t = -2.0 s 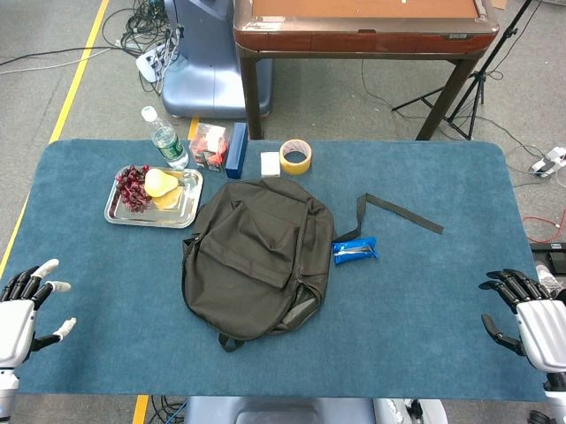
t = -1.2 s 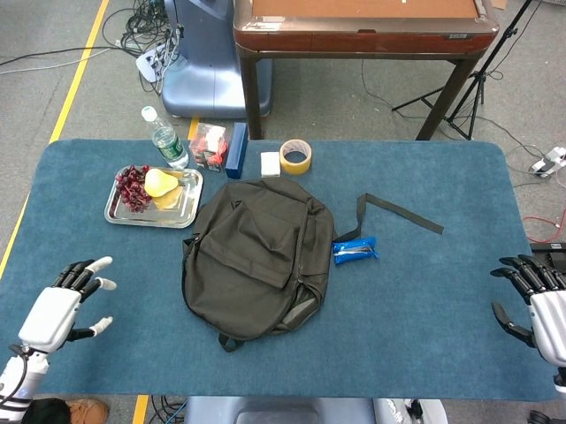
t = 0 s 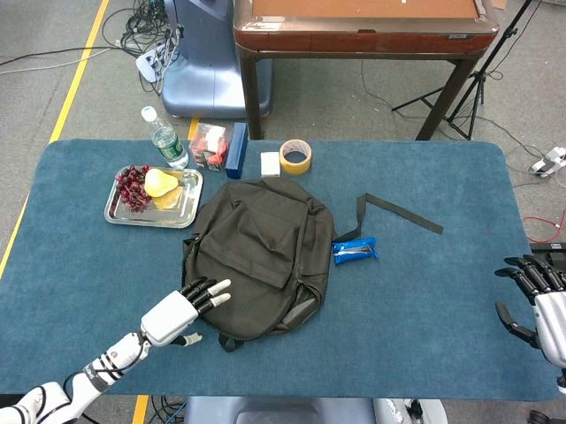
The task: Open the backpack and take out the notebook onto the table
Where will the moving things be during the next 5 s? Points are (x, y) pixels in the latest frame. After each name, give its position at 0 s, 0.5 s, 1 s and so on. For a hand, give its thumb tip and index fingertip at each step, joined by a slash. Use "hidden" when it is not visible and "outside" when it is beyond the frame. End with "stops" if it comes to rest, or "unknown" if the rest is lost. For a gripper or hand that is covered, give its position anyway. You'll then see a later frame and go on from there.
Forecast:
left robot hand: (201, 337)/(229, 296) (211, 336)/(239, 295) (225, 324)/(245, 285) (239, 319)/(253, 291) (240, 310)/(249, 295) (247, 295)/(252, 285) (260, 277)/(265, 267) (272, 266)/(278, 256) (275, 259)/(280, 248) (272, 253)/(277, 243) (269, 248)/(274, 237)
right robot hand: (498, 303)/(494, 273) (505, 305)/(503, 275) (509, 307)/(508, 276) (514, 307)/(513, 277) (514, 307)/(513, 277) (489, 317)/(484, 288) (426, 342)/(414, 316) (362, 360)/(343, 338) (315, 346)/(299, 319) (300, 320)/(285, 301) (287, 308)/(271, 293)

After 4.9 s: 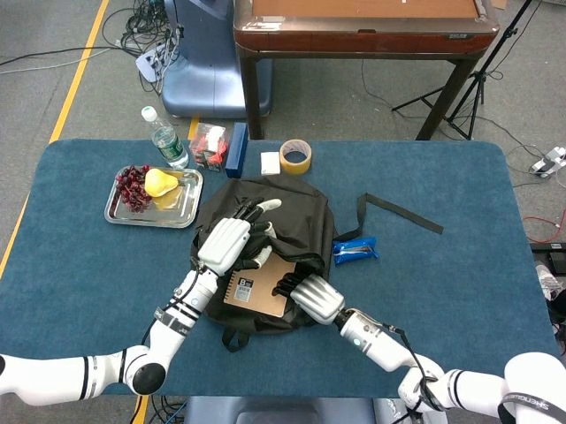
tan spiral notebook: (263, 277) (263, 277) (263, 277) (260, 275) (257, 272) (255, 268) (253, 264) (255, 268) (263, 275) (277, 284) (308, 283)
left robot hand: (270, 248)/(275, 238) (267, 246)/(272, 235) (265, 244)/(271, 234) (264, 242)/(270, 233) (263, 240)/(269, 232) (262, 238)/(268, 231) (260, 237)/(267, 228) (257, 234)/(264, 224) (253, 231)/(259, 222) (247, 231)/(252, 222) (241, 234)/(247, 224)
right robot hand: (288, 309)/(273, 294) (280, 306)/(264, 291) (279, 306)/(264, 291) (274, 303)/(258, 287) (269, 302)/(252, 283) (267, 299)/(256, 286) (267, 291)/(258, 283) (264, 294)/(256, 284) (275, 299)/(267, 289) (296, 303)/(291, 290) (336, 298)/(334, 284)

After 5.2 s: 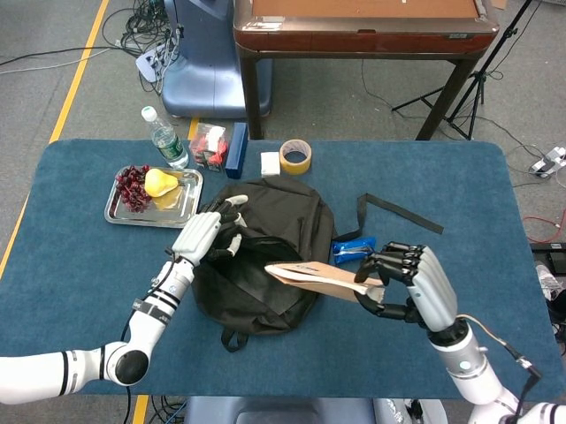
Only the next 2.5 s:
tan spiral notebook: (325, 280) (375, 235) (333, 226) (327, 227) (328, 246) (328, 246)
left robot hand: (240, 235)/(246, 226) (237, 244)/(244, 236) (237, 248)/(245, 240) (235, 249)/(243, 242) (232, 260)/(243, 238) (198, 266)/(203, 216)
right robot hand: (356, 293)/(357, 280) (392, 244)/(394, 234) (338, 232)/(337, 219) (320, 245)/(307, 200) (338, 243)/(328, 185) (380, 260)/(366, 197)

